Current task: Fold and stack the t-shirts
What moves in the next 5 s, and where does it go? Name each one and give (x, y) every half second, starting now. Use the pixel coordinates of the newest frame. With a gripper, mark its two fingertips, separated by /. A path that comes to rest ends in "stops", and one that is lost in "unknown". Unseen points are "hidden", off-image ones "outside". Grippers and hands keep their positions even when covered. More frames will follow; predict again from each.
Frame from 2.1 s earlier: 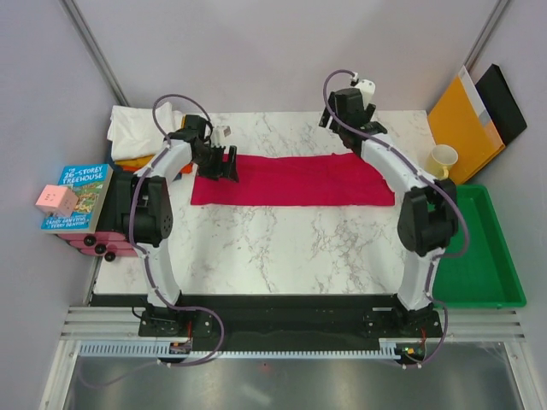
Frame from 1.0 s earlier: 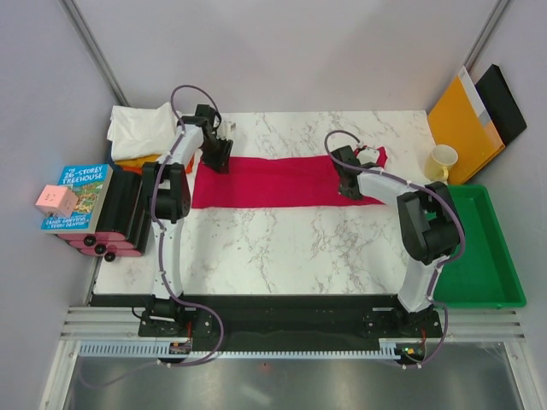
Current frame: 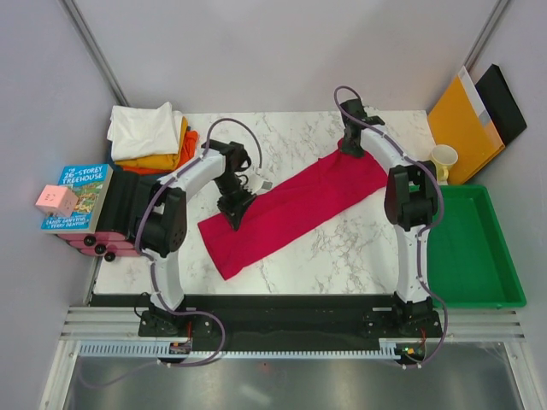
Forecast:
robot's left gripper: (237, 230)/(237, 230) (222, 187)/(223, 188) (218, 204)/(218, 205) (216, 215)/(217, 215) (217, 239)/(218, 239) (241, 270)/(241, 271) (254, 275)/(254, 275) (247, 194)/(249, 197) (267, 213)/(267, 213) (269, 221)/(270, 222) (273, 210)/(275, 211)
robot's right gripper: (350, 154)/(356, 156) (367, 153)/(371, 155) (377, 202)/(377, 202) (370, 192)/(370, 192) (362, 175)/(362, 175) (329, 158)/(329, 158) (317, 161)/(319, 162) (325, 132)/(329, 133) (304, 194)/(304, 194) (302, 175)/(304, 175) (309, 162)/(319, 165)

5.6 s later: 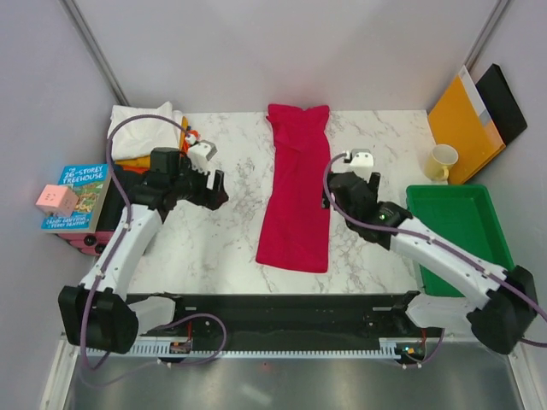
robot's left gripper: (206, 188)/(227, 197) (189, 207)/(215, 213) (189, 193)/(214, 199) (184, 193)/(210, 197) (184, 193)/(210, 196) (205, 173)/(234, 176) (239, 223)/(265, 224) (255, 246)/(264, 246) (255, 258)/(261, 257) (260, 258)/(260, 258) (258, 262)/(258, 262)
robot's right gripper: (329, 192)/(359, 192) (334, 207)/(370, 205) (318, 217)/(354, 214) (344, 184)/(375, 186) (331, 181)/(361, 183) (322, 192)/(351, 191) (334, 211)/(357, 211) (333, 231)/(356, 232) (332, 235)/(356, 235) (325, 249)/(350, 249) (321, 262)/(339, 263)

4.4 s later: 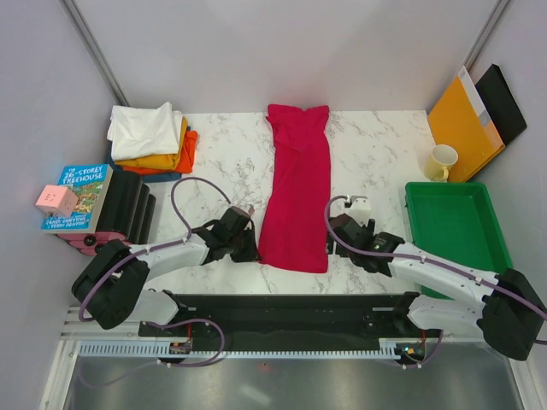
red t-shirt: (297, 190) (297, 191) (297, 193) (298, 200) (299, 210) (301, 198) (299, 185) (299, 179) stops
robot's left gripper: (260, 258)/(260, 258) (259, 261)/(259, 261) (258, 263)/(258, 263) (258, 268)/(258, 268) (262, 283)/(262, 283) (276, 252)/(276, 252) (262, 208)/(262, 208) (277, 181)/(277, 181) (277, 173)/(277, 173) (264, 166)/(289, 166) (278, 207)/(289, 208)
robot's right gripper: (330, 243)/(354, 243) (324, 262)/(342, 262) (321, 265)/(329, 265) (327, 277)/(327, 277) (334, 277)/(334, 277) (340, 239)/(340, 239) (340, 203)/(340, 203) (334, 181)/(334, 181) (334, 180)/(334, 180) (320, 168)/(341, 170) (324, 195)/(324, 195)

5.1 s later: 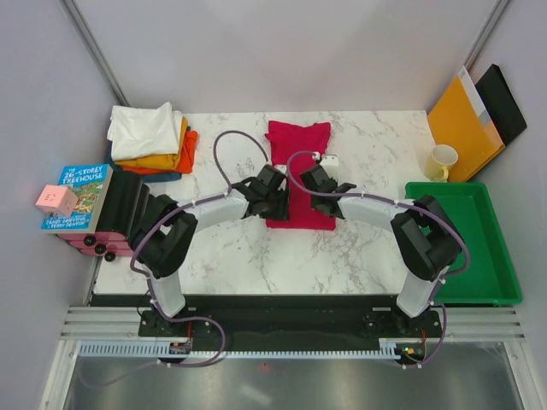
red t-shirt: (300, 176) (299, 181) (303, 212) (302, 220) (302, 220) (302, 220) (302, 220) (302, 220) (304, 220) (303, 216) (303, 205)
robot's left gripper: (278, 216)/(289, 217) (278, 227)/(291, 228) (278, 261)/(291, 263) (264, 258)/(291, 262) (255, 274)/(277, 275) (268, 275)/(268, 275) (270, 277)/(270, 277) (271, 278)/(271, 278) (276, 276)/(276, 276) (282, 267)/(282, 267) (287, 239)/(287, 239)
robot's right gripper: (323, 201)/(323, 201) (326, 217)/(326, 217) (330, 253)/(330, 253) (326, 238)/(350, 240) (330, 248)/(353, 250) (331, 254)/(352, 256) (324, 278)/(343, 279) (330, 280)/(333, 281) (339, 276)/(339, 276) (338, 256)/(338, 256) (343, 224)/(343, 224)

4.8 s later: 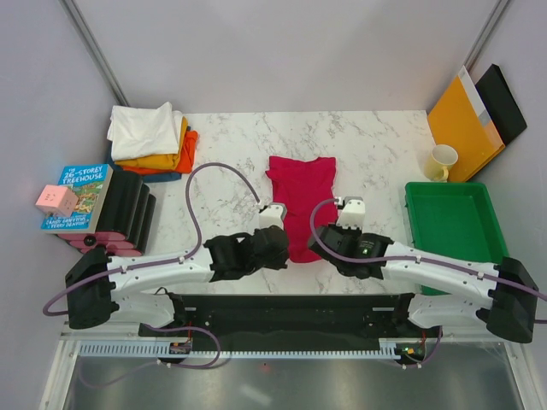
red t-shirt: (303, 210) (303, 197) (304, 191) (302, 188) (300, 184) (298, 183) (301, 190) (305, 205) (308, 222) (308, 219) (307, 215)
robot's left gripper: (287, 253)/(287, 253) (275, 209)/(275, 209) (284, 167)/(284, 167) (279, 164)/(279, 164) (264, 158)/(286, 157) (273, 166)/(288, 166) (281, 178)/(292, 178) (285, 215)/(291, 215) (279, 217)/(296, 218) (289, 207)/(302, 207) (287, 198)/(305, 198)
robot's right gripper: (340, 240)/(340, 240) (338, 196)/(338, 196) (334, 162)/(334, 162) (330, 168)/(330, 168) (318, 160)/(336, 162) (316, 167)/(316, 167) (314, 175)/(314, 175) (321, 207)/(321, 207) (314, 205)/(331, 206) (324, 208)/(327, 209) (322, 202)/(333, 203)

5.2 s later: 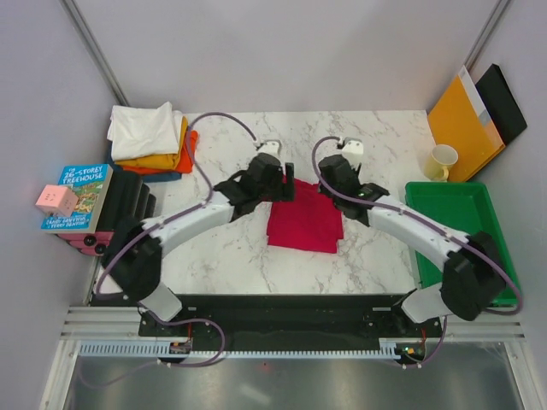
robot's left gripper: (271, 187)/(293, 188) (183, 200)/(211, 197) (178, 202)/(205, 201) (179, 194)/(206, 194) (175, 195)/(202, 193) (174, 194)/(202, 192) (179, 193)/(206, 193) (185, 148)/(212, 149) (211, 203)/(234, 207) (246, 199)/(259, 204) (254, 212)/(268, 213)
robot's right gripper: (325, 181)/(341, 183) (350, 185)/(369, 186) (365, 193)/(395, 195) (359, 198)/(391, 200) (352, 190)/(384, 192) (329, 163)/(362, 167) (321, 176)/(353, 180) (328, 188)/(350, 191) (312, 205)/(336, 204) (312, 210)/(316, 210) (309, 210)/(314, 211)

